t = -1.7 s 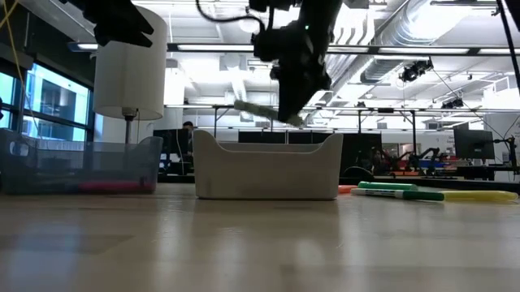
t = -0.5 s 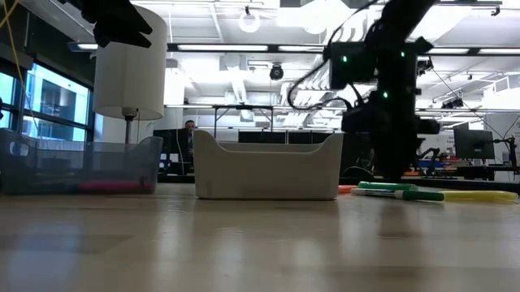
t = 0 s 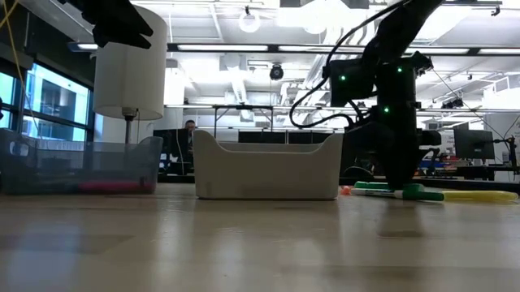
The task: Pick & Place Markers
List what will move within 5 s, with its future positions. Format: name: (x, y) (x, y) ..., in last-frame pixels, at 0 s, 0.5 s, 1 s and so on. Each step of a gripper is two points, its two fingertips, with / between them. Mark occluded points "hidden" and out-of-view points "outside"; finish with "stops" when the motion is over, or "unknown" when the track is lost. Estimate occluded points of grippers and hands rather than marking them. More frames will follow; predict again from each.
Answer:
green marker: (389, 187) (332, 127) (286, 79) hidden hidden hidden hidden hidden hidden hidden hidden
white marker with green cap: (398, 194) (398, 194) (398, 194) (398, 194) (398, 194) (398, 194) (400, 194) (406, 194) (372, 147) hidden hidden
robot's right gripper: (396, 194)/(401, 192) (372, 141)/(376, 141) (281, 94)/(284, 95) (294, 133)/(300, 133) (338, 125)/(343, 122) (360, 148)/(368, 148) (399, 185)/(408, 185) (430, 202)/(433, 200) (396, 163)/(398, 163) (303, 102)/(304, 102) (290, 138)/(293, 138)

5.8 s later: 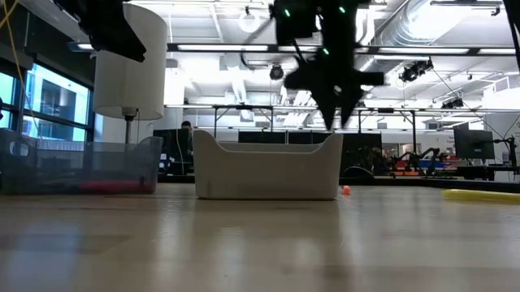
orange highlighter: (344, 190) (344, 190) (344, 190) (347, 190) (349, 190) (352, 191) (355, 191) (356, 191) (355, 190) (355, 190) (360, 190)
white plastic bin: (267, 168) (267, 168) (267, 168) (269, 168) (270, 168) (273, 168) (280, 168) (284, 168) (281, 168) stops
robot's left gripper: (144, 58)/(146, 50) (141, 61)/(141, 55) (140, 62)/(140, 55) stops
robot's right gripper: (332, 130)/(343, 128) (334, 169)/(349, 171) (345, 186)/(360, 187) (351, 186)/(366, 187) (350, 164)/(365, 166) (346, 187)/(361, 188) (342, 186)/(357, 188) (344, 186)/(359, 188) (341, 155)/(355, 159) (347, 175)/(362, 176) (359, 191)/(375, 192)

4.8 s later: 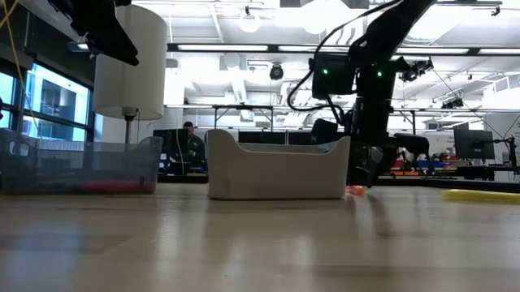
orange highlighter: (355, 190) (367, 191) (377, 191) (379, 191) (382, 191) (401, 175) (379, 92) (355, 27) hidden hidden hidden
robot's left gripper: (137, 62)/(137, 53) (137, 62)/(137, 53) (137, 62)/(137, 53) (138, 62)/(137, 53) (137, 62)/(137, 53) (140, 64)/(139, 55) (179, 45)/(182, 28) outside outside outside outside
robot's right gripper: (351, 185)/(366, 186) (355, 174)/(370, 176) (364, 169)/(379, 171) (366, 170)/(381, 171) (383, 198)/(399, 197) (407, 190)/(411, 190) (377, 94)/(380, 96) outside/(338, 2) outside outside outside

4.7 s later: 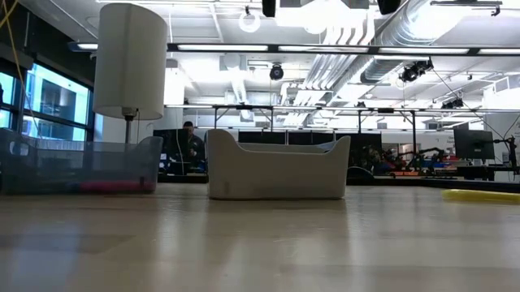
orange highlighter: hidden hidden hidden hidden hidden (236, 32) (107, 116) (52, 179) (47, 186) stops
yellow highlighter: (482, 195) (482, 195) (482, 195) (482, 195) (482, 195) (482, 195) (482, 195) (482, 195) (482, 195) (482, 195) (467, 178)
robot's left gripper: outside outside outside outside outside (268, 17)/(269, 13) (128, 115)/(129, 114) (118, 127)/(122, 124) (184, 64)/(189, 53) (195, 56)/(201, 44) (196, 55)/(203, 43)
robot's right gripper: outside outside outside outside outside (330, 8)/(332, 24) (342, 25)/(345, 42) (340, 26)/(342, 42) (400, 120)/(406, 125) (466, 177)/(465, 174) (478, 207)/(476, 204)

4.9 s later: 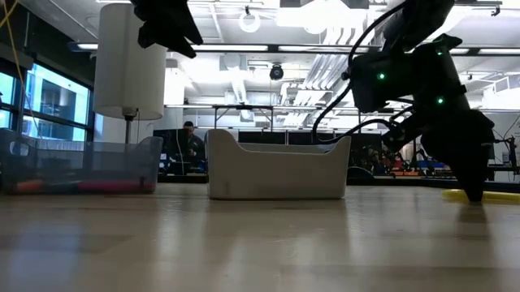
yellow highlighter: (480, 195) (416, 107) (378, 54) hidden hidden (263, 11) (173, 69) (95, 116) (89, 127) (97, 167) (99, 177)
robot's left gripper: (195, 56)/(201, 44) (232, 41)/(237, 21) (309, 21)/outside outside outside outside (160, 83)/(159, 82) (64, 140)/(62, 140) (80, 127)/(77, 127) (99, 126)/(88, 127) (104, 96)/(94, 85)
robot's right gripper: (481, 206)/(478, 201) (458, 169)/(458, 169) outside outside outside outside outside/(334, 11) outside/(345, 17) (309, 3)/(310, 5) (517, 92)/outside outside

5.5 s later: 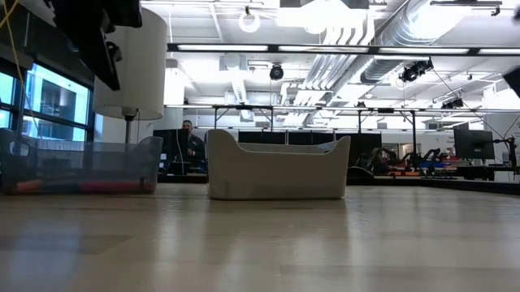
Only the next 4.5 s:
robot's left gripper: (116, 87)/(108, 73) (115, 88)/(115, 73) (122, 85)/(125, 68) (123, 85)/(126, 68) (126, 84)/(131, 67) (134, 82)/(140, 66) (187, 50)/(190, 29) outside outside outside
robot's right gripper: outside outside outside outside outside outside (439, 50)/(438, 53) outside outside outside

